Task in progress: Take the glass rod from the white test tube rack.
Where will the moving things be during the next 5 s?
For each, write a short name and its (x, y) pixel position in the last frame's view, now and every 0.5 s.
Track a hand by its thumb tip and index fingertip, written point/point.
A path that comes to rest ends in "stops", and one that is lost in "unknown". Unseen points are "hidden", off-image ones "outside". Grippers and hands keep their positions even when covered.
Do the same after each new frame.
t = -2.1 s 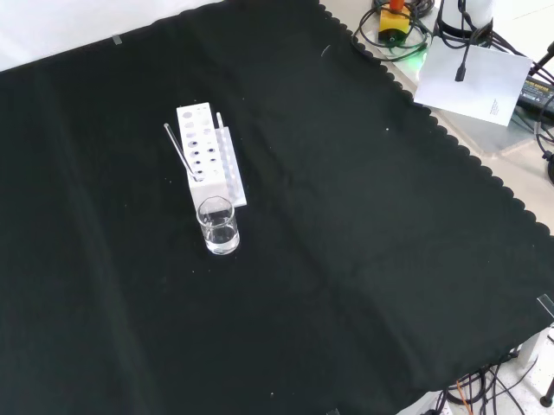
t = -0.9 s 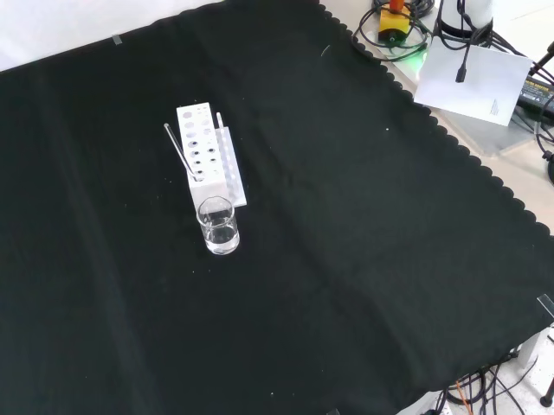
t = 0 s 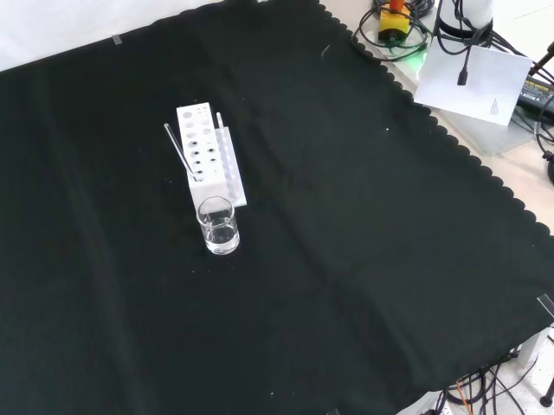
white robot hand: outside (226, 10)/(156, 0) (219, 35)/(147, 25) (211, 59)/(138, 49) (199, 74)/(129, 69) (187, 89)/(120, 88) (176, 103)/(112, 105) (171, 113)/(109, 118) (174, 121)/(120, 128) (183, 129)/(144, 137) (187, 133)/(160, 141)

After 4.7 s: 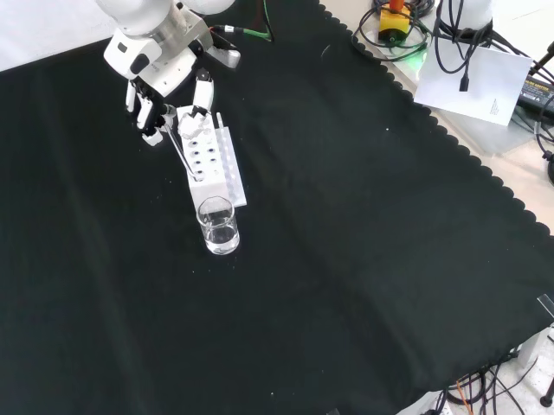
clear glass rod: (187, 162) (190, 163) (190, 163) (190, 163) (192, 163) (192, 163) (190, 163) (190, 163) (192, 164) (190, 154) (188, 128)
white robot hand: (186, 132)/(153, 141) (187, 133)/(165, 141) (191, 132)/(158, 142) (196, 135)/(157, 147) (193, 136)/(166, 146) (188, 136)/(171, 144) (185, 136)/(167, 147) (186, 138)/(170, 148) (188, 139)/(176, 148) (189, 124)/(176, 132) (192, 91)/(177, 97)

